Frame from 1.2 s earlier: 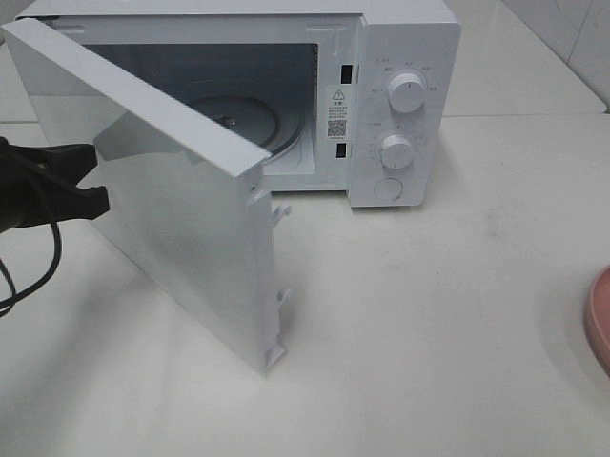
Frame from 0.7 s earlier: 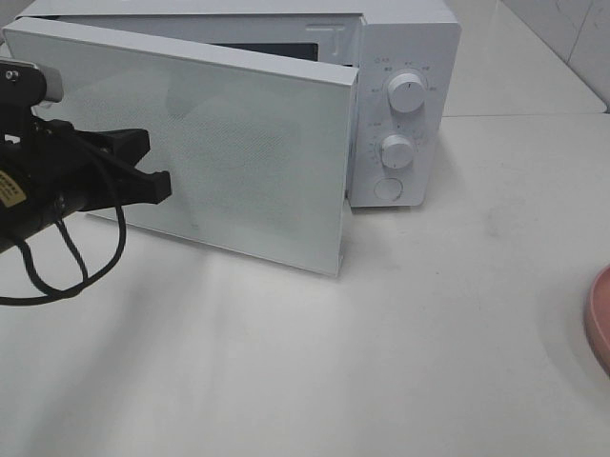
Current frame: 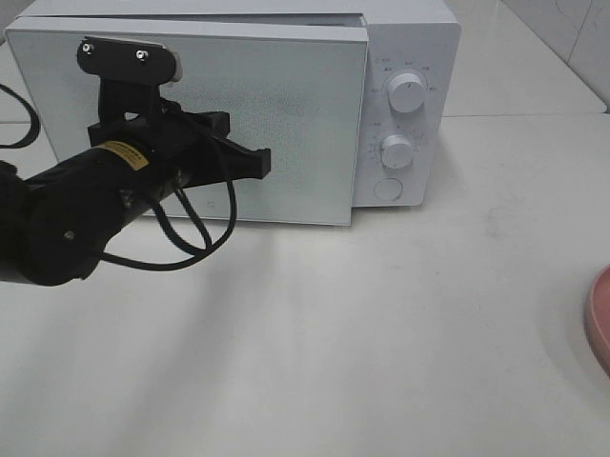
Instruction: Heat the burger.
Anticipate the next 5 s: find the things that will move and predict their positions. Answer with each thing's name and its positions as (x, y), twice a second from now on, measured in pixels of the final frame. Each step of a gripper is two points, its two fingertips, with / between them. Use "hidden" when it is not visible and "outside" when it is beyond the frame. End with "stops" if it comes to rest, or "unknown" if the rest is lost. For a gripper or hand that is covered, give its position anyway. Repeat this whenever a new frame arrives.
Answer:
black robot gripper: (268, 162)/(228, 124) (315, 132)/(266, 103) (348, 140)/(300, 113) (358, 140)/(310, 113) (357, 132)/(311, 106) (334, 167)/(311, 134) (233, 211)/(236, 163) (76, 172)/(64, 115) outside outside outside

